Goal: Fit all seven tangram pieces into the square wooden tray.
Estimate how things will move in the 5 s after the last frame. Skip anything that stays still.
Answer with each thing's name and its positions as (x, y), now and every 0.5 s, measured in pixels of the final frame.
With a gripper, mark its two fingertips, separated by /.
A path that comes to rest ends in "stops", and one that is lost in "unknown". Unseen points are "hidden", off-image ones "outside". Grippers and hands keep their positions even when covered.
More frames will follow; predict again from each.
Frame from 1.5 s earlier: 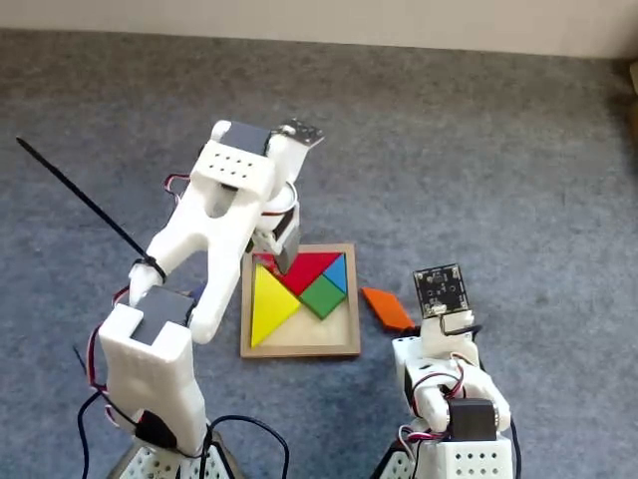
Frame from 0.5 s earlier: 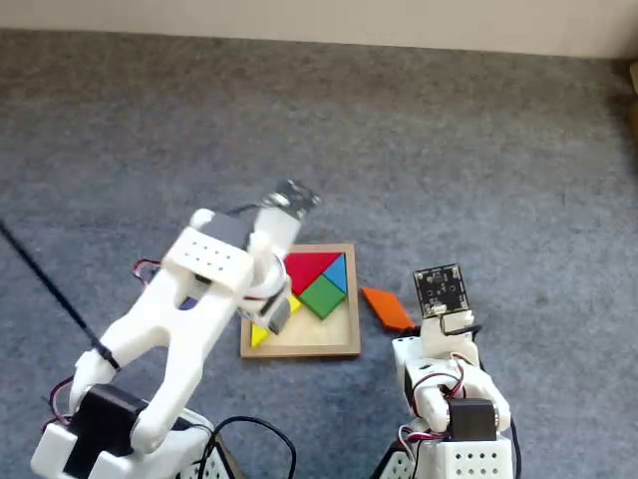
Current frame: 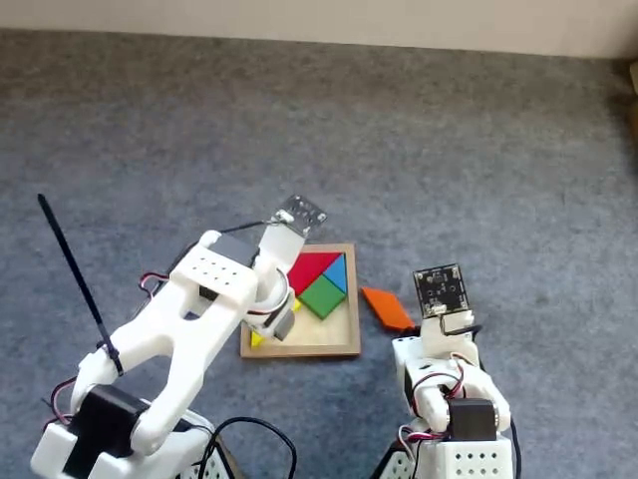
left gripper: (249, 318)/(281, 340) (249, 305)/(277, 323) (249, 292)/(273, 305) (241, 278)/(260, 286) (169, 283)/(200, 285) (159, 293)/(211, 293) (144, 303)/(189, 320) (145, 299)/(177, 320) (146, 295)/(168, 320) (144, 298)/(161, 318) (149, 296)/(164, 314)

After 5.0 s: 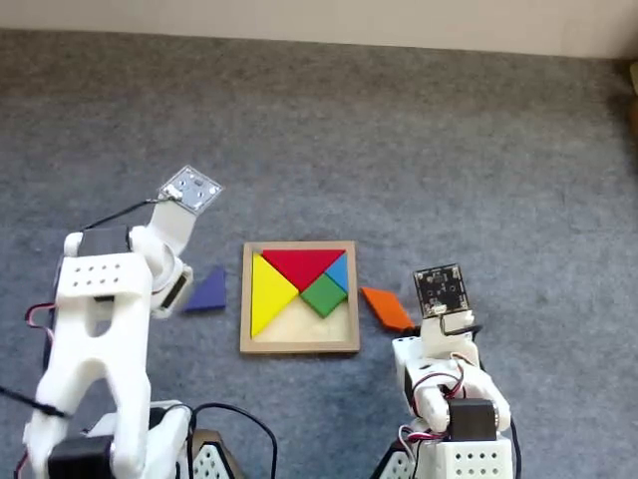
small tan triangle: hidden hidden hidden hidden (285, 304) (299, 314) (304, 320) stops
left gripper: (149, 296)/(164, 314) (188, 308)/(204, 326) (227, 319)/(243, 337) (256, 301)/(275, 304) (272, 306)/(293, 298) (288, 312)/(310, 301) (290, 313)/(353, 283) (296, 322)/(371, 297) (280, 325)/(360, 303) (270, 328)/(341, 312) (276, 328)/(324, 321)

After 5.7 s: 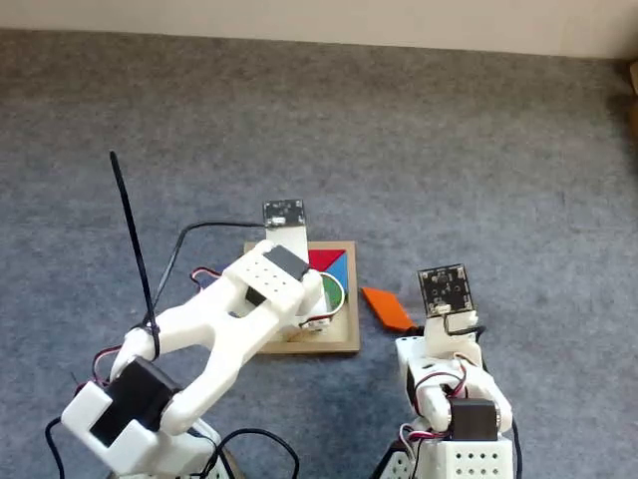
square wooden tray: (300, 297) (301, 297) (301, 296) (302, 296) (301, 295) (299, 291) (299, 281) stops
small tan triangle: (297, 322) (296, 321) (302, 321) (308, 321) (311, 321) hidden hidden hidden hidden hidden hidden
large red triangle: (303, 265) (303, 265) (303, 264) (303, 264) (302, 263) (300, 259) (298, 251) stops
green square: (323, 295) (323, 294) hidden hidden hidden (323, 286) (322, 276) (320, 276) (319, 275) hidden hidden
small light blue triangle: (339, 272) (340, 270) (340, 269) (341, 268) (340, 267) (337, 263) (335, 253) stops
left gripper: (286, 329)/(313, 328) (284, 328)/(311, 324) (291, 325)/(332, 320) (299, 323)/(359, 315) (301, 324)/(351, 318) (305, 326)/(323, 324) (307, 316)/(326, 312) (304, 317)/(322, 315) (306, 318)/(324, 312) (310, 310)/(330, 301) (307, 304)/(338, 295)

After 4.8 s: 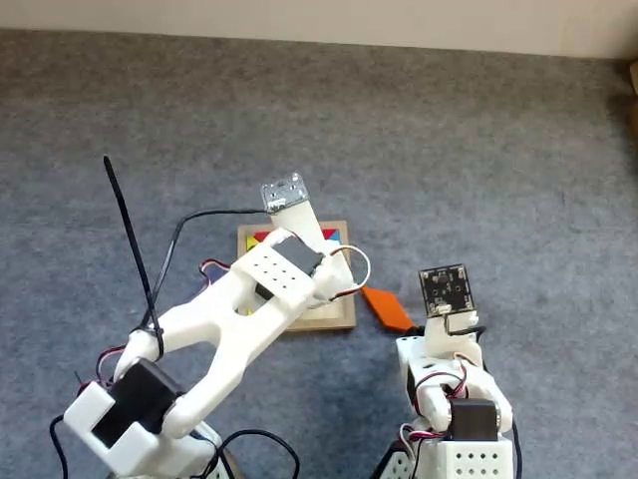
square wooden tray: (296, 277) (296, 277) (296, 277) (296, 277) (296, 277) (296, 269) (297, 258) (300, 248) (304, 237) stops
small tan triangle: hidden hidden (301, 301) (300, 301) (311, 300) hidden hidden hidden (346, 246) stops
large red triangle: (297, 246) (297, 246) (297, 246) hidden hidden hidden (293, 231) hidden hidden hidden (289, 211)
large yellow triangle: (265, 277) hidden hidden hidden hidden hidden (265, 263) hidden hidden hidden (279, 249)
small light blue triangle: (333, 249) (333, 249) (333, 249) (333, 249) hidden hidden (329, 230) hidden hidden hidden (322, 198)
left gripper: (313, 304)/(334, 294) (298, 304)/(344, 296) (283, 304)/(354, 298) (285, 308)/(349, 304) (293, 315)/(321, 312) (304, 307)/(323, 301) (314, 293)/(332, 285) (321, 272)/(339, 263) (329, 251)/(346, 242) (289, 251)/(305, 243) (247, 261)/(263, 254)

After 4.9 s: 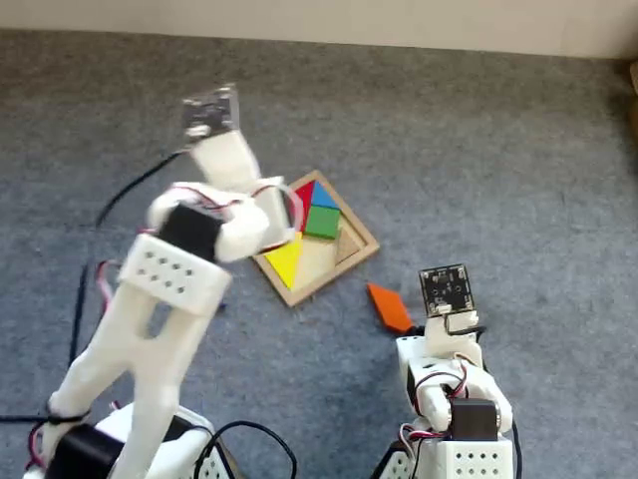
small tan triangle: (346, 246) (346, 246) (346, 246) (346, 246) (346, 246) (346, 246) (346, 246) (344, 248) (335, 253) (334, 256) (326, 264)
left gripper: (257, 250)/(273, 243) (207, 305)/(222, 298) (206, 319)/(219, 312) (208, 315)/(221, 308) stops
right gripper: (411, 331)/(425, 329) (421, 317)/(436, 316) (397, 313)/(412, 312) (348, 275)/(363, 273) (320, 249)/(336, 247) (328, 246)/(344, 244) (327, 247)/(343, 245) (313, 251)/(330, 249) (319, 247)/(338, 245) (322, 254)/(342, 250) (323, 248)/(344, 243)

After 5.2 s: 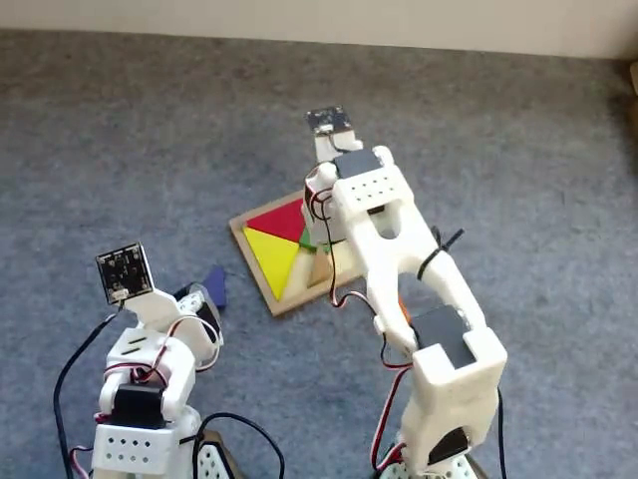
small tan triangle: (321, 268) (320, 271) (318, 273) (317, 276) (316, 284) (316, 286) (311, 288) (309, 286) (309, 288) (308, 294) (307, 296)
large yellow triangle: (273, 256) (273, 256) (273, 256) (274, 258) (275, 263) (279, 267) stops
right gripper: (323, 244)/(344, 238) (315, 257)/(337, 251) (306, 269)/(330, 263) (303, 277)/(326, 271) (305, 284)/(325, 278) (306, 285)/(325, 280) (295, 292)/(314, 285) (289, 281)/(308, 274) (300, 275)/(318, 269) (316, 282)/(332, 277) (323, 269)/(339, 265)

